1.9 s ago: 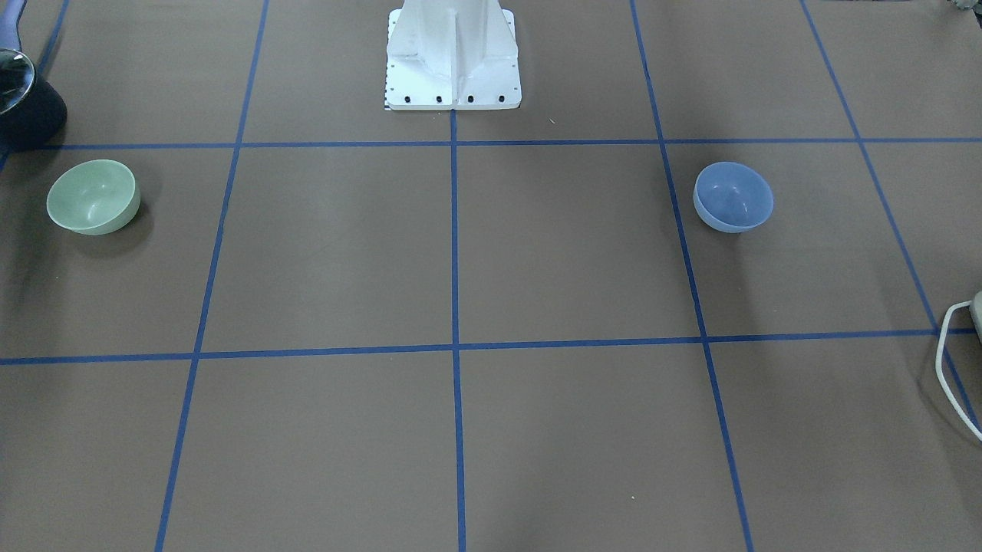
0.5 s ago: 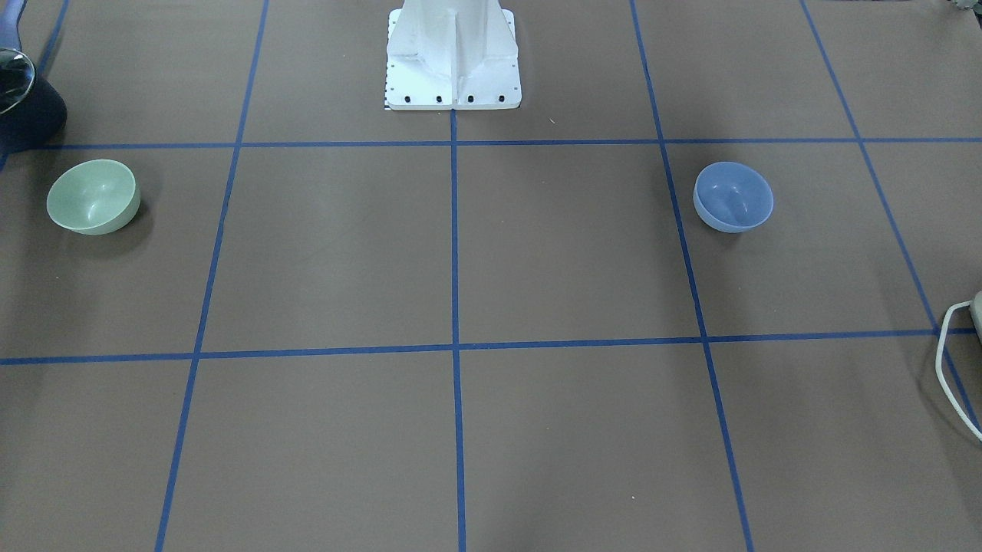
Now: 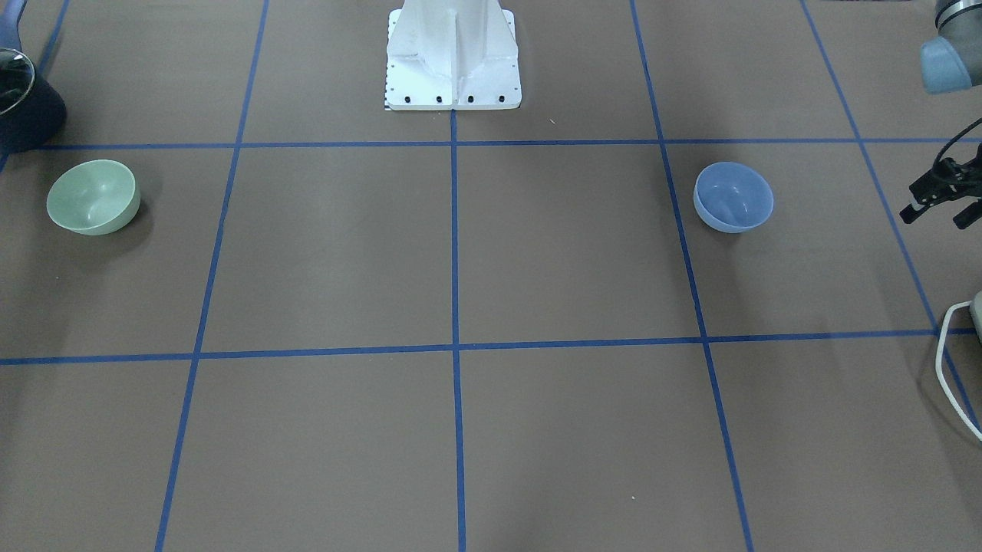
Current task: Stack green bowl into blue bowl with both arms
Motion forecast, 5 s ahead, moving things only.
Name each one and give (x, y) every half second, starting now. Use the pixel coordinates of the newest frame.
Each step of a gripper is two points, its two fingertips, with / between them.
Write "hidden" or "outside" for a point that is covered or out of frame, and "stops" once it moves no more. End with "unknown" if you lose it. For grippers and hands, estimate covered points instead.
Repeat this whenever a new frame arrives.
blue bowl: (733, 196) (733, 196) (733, 196) (733, 196) (733, 196) (733, 196) (733, 196) (732, 197) (728, 199) (720, 197) (693, 187)
robot's left gripper: (955, 226)/(906, 220) (892, 231)/(846, 227) (850, 226)/(807, 221) (810, 205)/(767, 201) (785, 201)/(742, 198) (783, 200)/(741, 198) (783, 201)/(742, 198) (778, 203)/(744, 201) (760, 205)/(756, 204) (756, 203)/(754, 203) (728, 191)/(726, 191)
robot's right gripper: outside (47, 230)/outside (58, 215)/outside (56, 204)/outside (62, 206)/(5, 211) (75, 207)/(19, 213) (87, 209)/(33, 216) (82, 213)/(44, 218) (68, 218)/(61, 219) (67, 220)/(62, 220) (78, 218)/(75, 218)

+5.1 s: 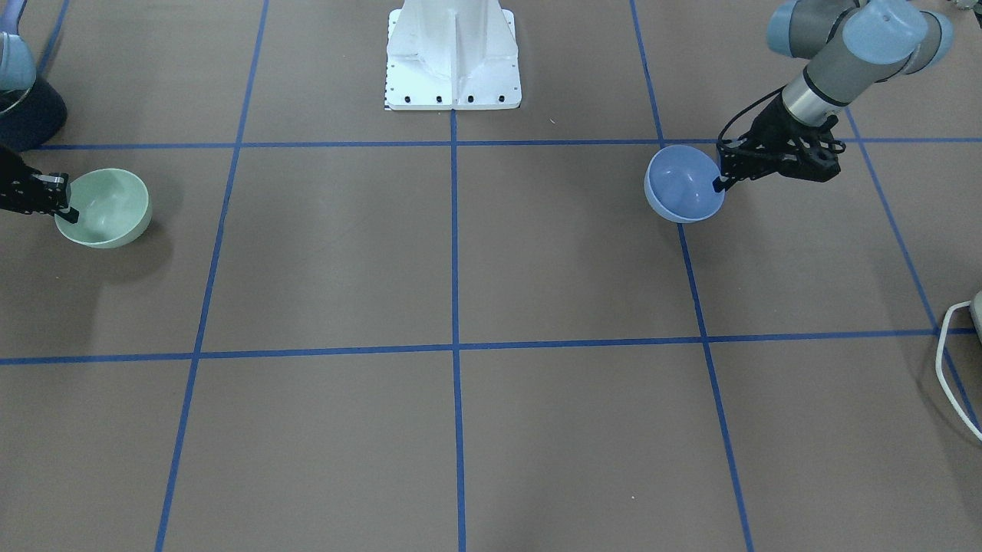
green bowl: (103, 209) (125, 228) (150, 245) (206, 247) (261, 248) (325, 235) (389, 220) (453, 206) (458, 210) stops
blue bowl: (684, 184) (610, 206) (540, 226) (499, 229) (458, 231) stops
robot's left gripper: (718, 190)/(716, 190) (658, 201)/(656, 201) (577, 226)/(574, 226) (516, 235)/(514, 235) (494, 227)/(492, 228) (503, 218)/(492, 219) (604, 219)/(556, 217) (734, 236)/(681, 229) (812, 228)/(760, 218) (838, 221)/(786, 209) (840, 220)/(788, 208)
robot's right gripper: (79, 221)/(76, 221) (88, 236)/(85, 236) (122, 258)/(119, 258) (184, 262)/(181, 262) (235, 256)/(232, 255) (266, 252)/(263, 252) (348, 237)/(346, 237) (418, 211)/(415, 211) (431, 210)/(428, 210) (425, 217)/(422, 217) (424, 221)/(421, 220)

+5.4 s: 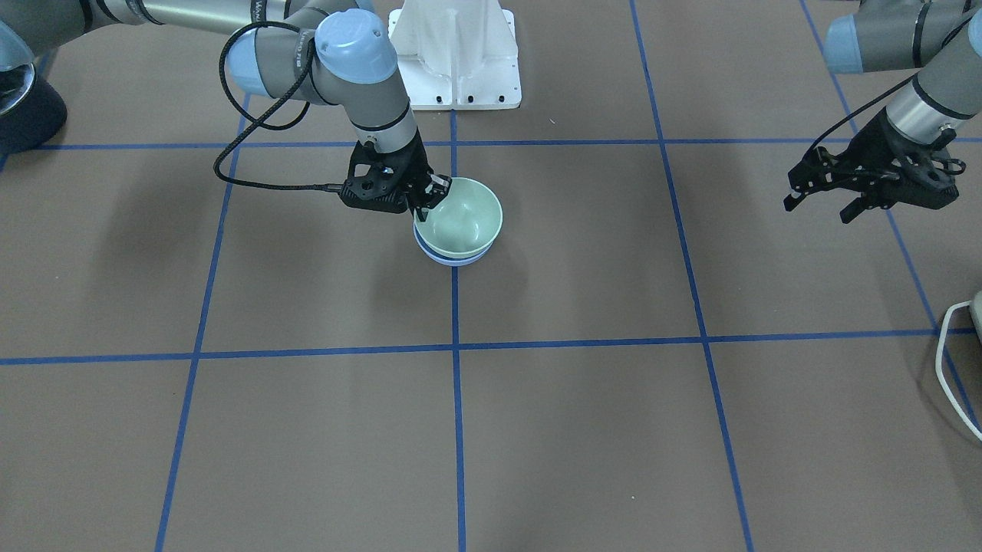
robot's left gripper: (840, 220)/(788, 208) (840, 220)/(788, 208) (840, 220)/(788, 209) (841, 220)/(789, 209) (849, 218)/(797, 207) (897, 217)/(844, 204) (951, 218)/(897, 204) (970, 210)/(915, 197) outside/(931, 193) outside/(980, 184) outside
robot's right gripper: (426, 221)/(424, 221) (427, 225)/(424, 224) (424, 230)/(421, 229) (437, 232)/(407, 228) (443, 228)/(390, 223) (339, 272)/(279, 273) (125, 330)/(55, 339) outside outside outside outside

